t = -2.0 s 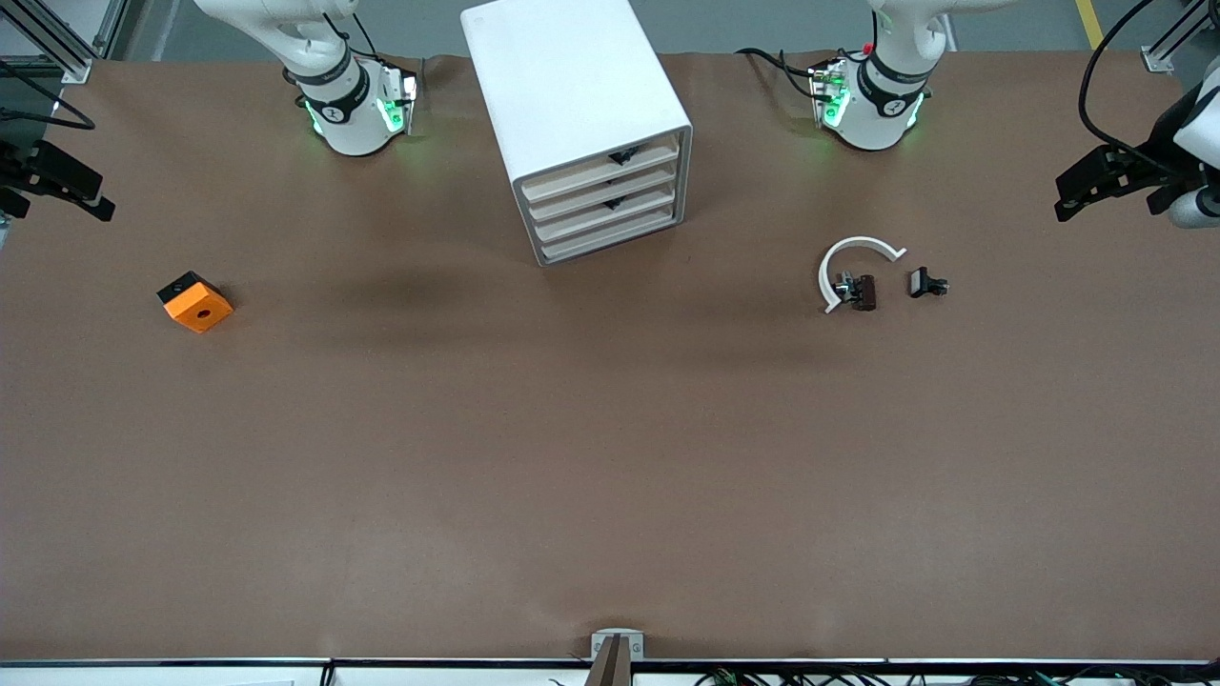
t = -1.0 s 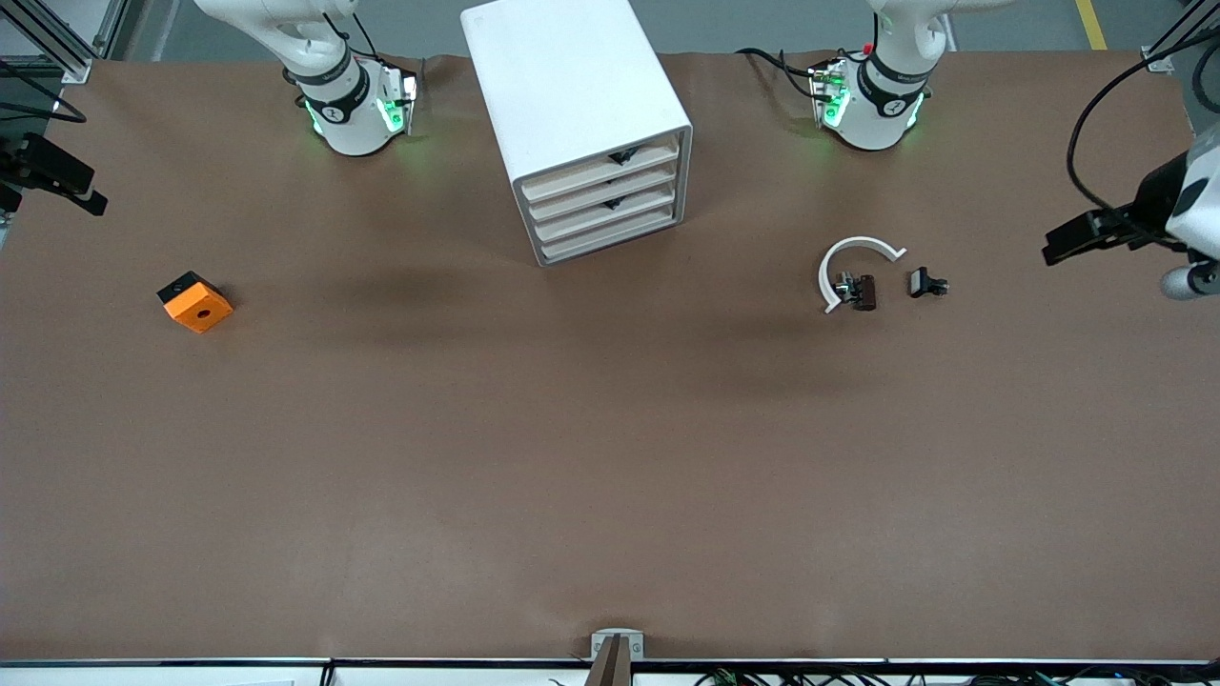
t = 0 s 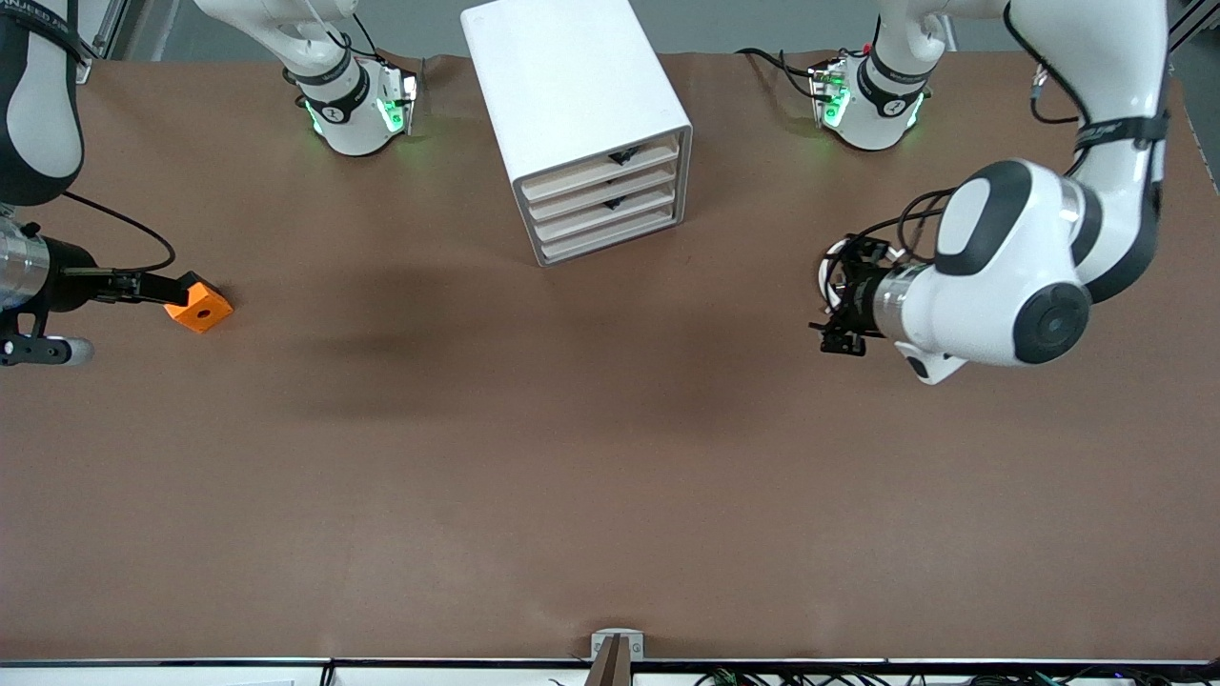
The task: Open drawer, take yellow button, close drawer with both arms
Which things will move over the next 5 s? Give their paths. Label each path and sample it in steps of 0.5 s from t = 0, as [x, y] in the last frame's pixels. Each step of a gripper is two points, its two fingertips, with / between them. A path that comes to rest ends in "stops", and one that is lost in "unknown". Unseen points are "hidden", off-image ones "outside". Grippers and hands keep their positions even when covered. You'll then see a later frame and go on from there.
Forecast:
white top drawer: [583, 111] [583, 111] [583, 111] [583, 111] [583, 111] [583, 111] [583, 111] [598, 151] [611, 186] [614, 196] [614, 196]
yellow button with dark body: hidden hidden hidden hidden hidden hidden hidden [646, 166] [661, 200] [661, 211] [661, 211]
robot's left gripper: [815, 323]/[829, 261] [722, 306]/[722, 252] [652, 259]/[641, 219] [624, 229]/[616, 199] [619, 211]/[612, 181] [607, 194]/[602, 170] [600, 177]/[597, 165] [613, 201]/[611, 194] [640, 252]/[637, 243] [671, 291]/[660, 252] [780, 351]/[762, 300]
robot's right gripper: [117, 295]/[183, 298] [112, 293]/[179, 297] [117, 292]/[184, 295] [119, 292]/[186, 295] [112, 291]/[179, 295] [114, 292]/[181, 295] [114, 292]/[181, 295] [123, 293]/[190, 297] [191, 285]/[256, 304] [380, 251]/[436, 284] [521, 202]/[569, 241]

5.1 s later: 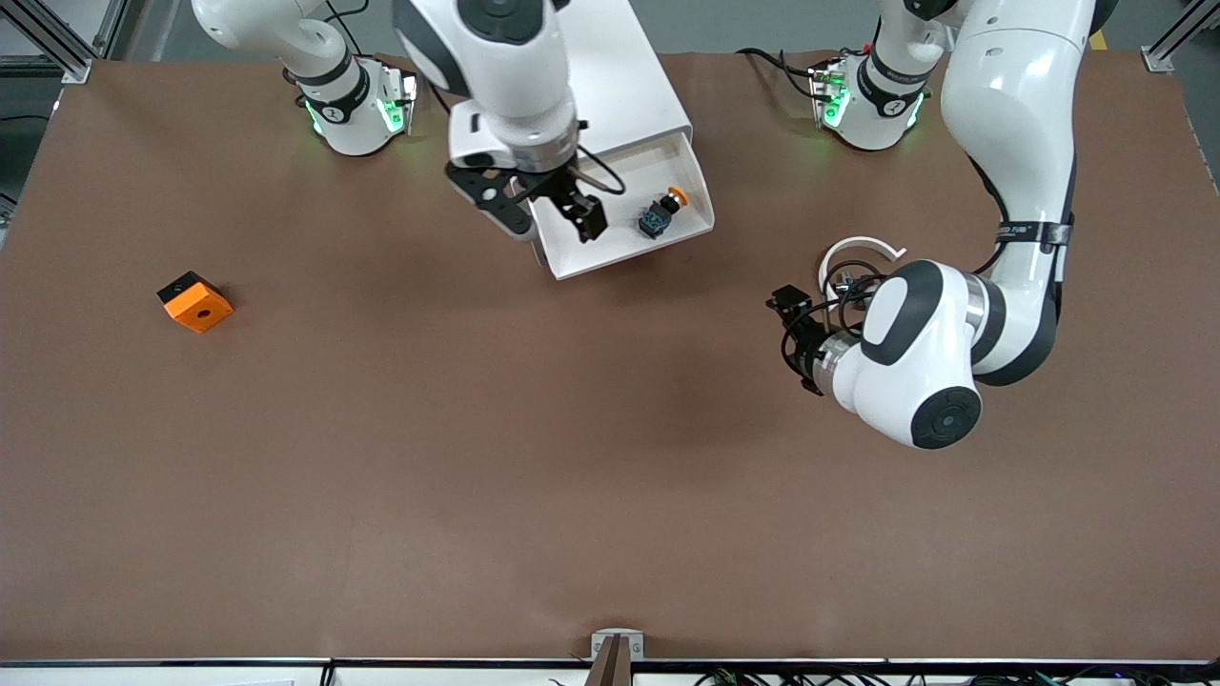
yellow button with dark body: [661, 211] [661, 211] [661, 211] [661, 211] [661, 211] [662, 212] [665, 213] [668, 215] [578, 244] [389, 330] [314, 364]
robot's left gripper: [790, 354]/[773, 303] [837, 372]/[853, 310] [857, 352]/[896, 296] [863, 338]/[908, 287] [871, 324]/[918, 273] [871, 323]/[917, 273] [862, 319]/[910, 270] [840, 311]/[890, 263] [835, 309]/[885, 262] [820, 307]/[869, 260] [765, 337]/[812, 295]
robot's right gripper: [538, 199]/[585, 237] [603, 205]/[648, 239] [622, 211]/[667, 243] [626, 212]/[671, 243] [629, 215]/[668, 242] [634, 221]/[663, 240] [645, 221]/[665, 234] [642, 228]/[662, 242] [560, 253]/[584, 266] [369, 352]/[397, 358] [247, 419]/[271, 422]

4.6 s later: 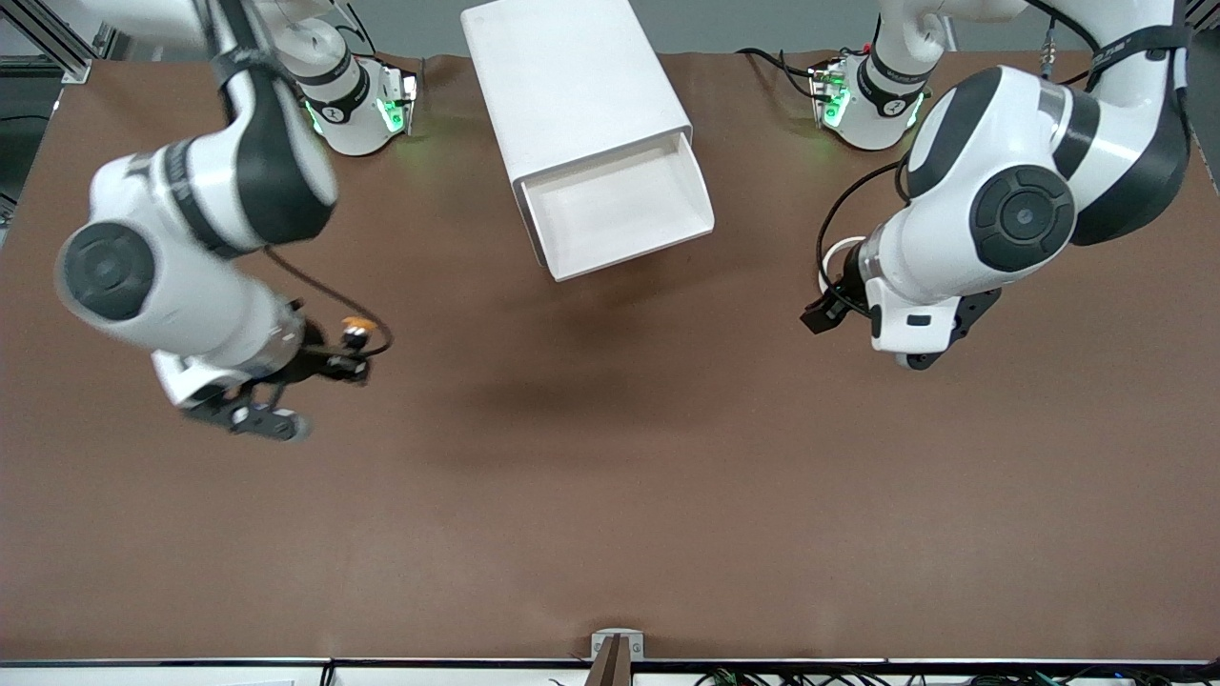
white top drawer: [614, 196] [614, 196] [614, 196] [613, 193] [604, 168] [595, 143] [586, 118] stops
yellow button with dark body: [353, 347] [305, 368] [258, 389] [218, 408] [225, 412] stops
robot's left gripper: [813, 311]/[862, 264] [755, 342]/[801, 300] [709, 309]/[760, 279] [673, 274]/[725, 254] [645, 244]/[695, 227] [614, 210]/[662, 194] [596, 193]/[643, 179] [591, 194]/[638, 180] [617, 262]/[662, 241] [751, 365]/[795, 337] [941, 388]/[994, 365]
robot's right gripper: [337, 370]/[365, 376] [237, 422]/[261, 426] [200, 427]/[223, 430] [200, 428]/[222, 430] [213, 433]/[235, 435] [212, 433]/[243, 435] [186, 426]/[238, 427] [140, 379]/[199, 378] [104, 345]/[167, 344] [73, 331]/[139, 330] [69, 302]/[140, 299]

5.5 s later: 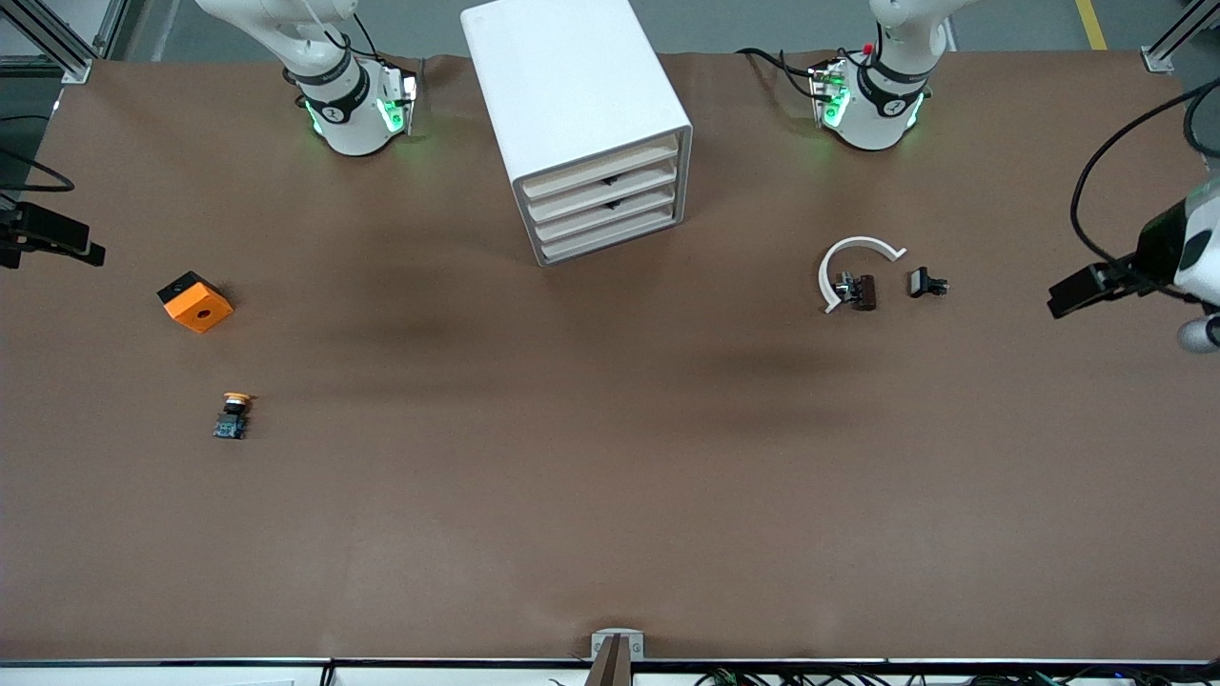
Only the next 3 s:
robot's left gripper: [1054, 313]/[1131, 292] [1096, 254]/[1185, 234] [1093, 212]/[1177, 194] [1082, 199]/[1165, 182] [1074, 206]/[1156, 192] [1052, 202]/[1136, 203] [1036, 204]/[1119, 207]
robot's right gripper: [22, 261]/[100, 258] [37, 233]/[113, 234] [39, 223]/[115, 223] [36, 218]/[112, 218] stops

